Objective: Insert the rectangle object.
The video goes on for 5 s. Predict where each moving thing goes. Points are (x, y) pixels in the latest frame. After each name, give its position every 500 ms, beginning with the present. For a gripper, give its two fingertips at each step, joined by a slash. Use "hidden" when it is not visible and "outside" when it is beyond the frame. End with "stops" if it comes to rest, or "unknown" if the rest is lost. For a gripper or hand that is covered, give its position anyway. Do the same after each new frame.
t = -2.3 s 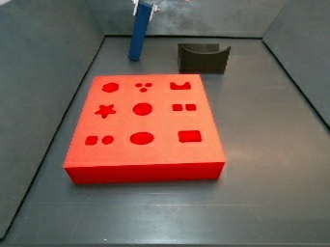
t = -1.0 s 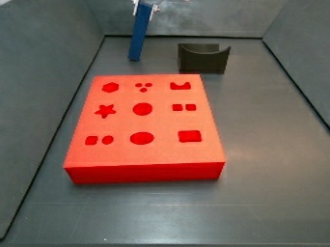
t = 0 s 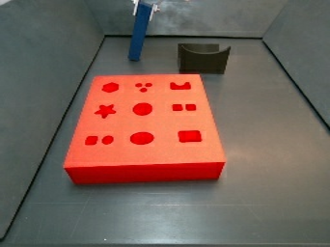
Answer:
blue rectangular peg: (140, 31) (141, 29) (145, 22) (156, 8) (161, 5) (166, 2) hidden (216, 8) (206, 41) (191, 59) (197, 72)
gripper: (149, 21)/(135, 17) (149, 21)/(135, 17) (158, 7)/(142, 3) outside outside outside outside outside (224, 9)/(192, 10) (205, 38)/(170, 40) (213, 52)/(179, 54)

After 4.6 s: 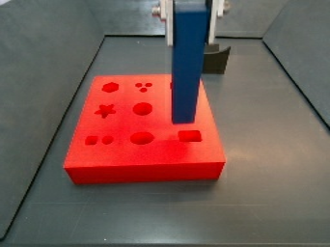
blue rectangular peg: (188, 63) (199, 74) (202, 74) (198, 80) (195, 86) (192, 88) (191, 85) (191, 84) (188, 85) (189, 88) (186, 92)
gripper: (205, 42)/(171, 44) (216, 50)/(182, 52) (219, 52)/(185, 54) (207, 67)/(176, 70) (208, 72)/(176, 75) (205, 69)/(173, 72) (206, 64)/(174, 67) (206, 62)/(173, 65) (202, 65)/(170, 68) (203, 69)/(172, 71) (201, 72)/(169, 74)

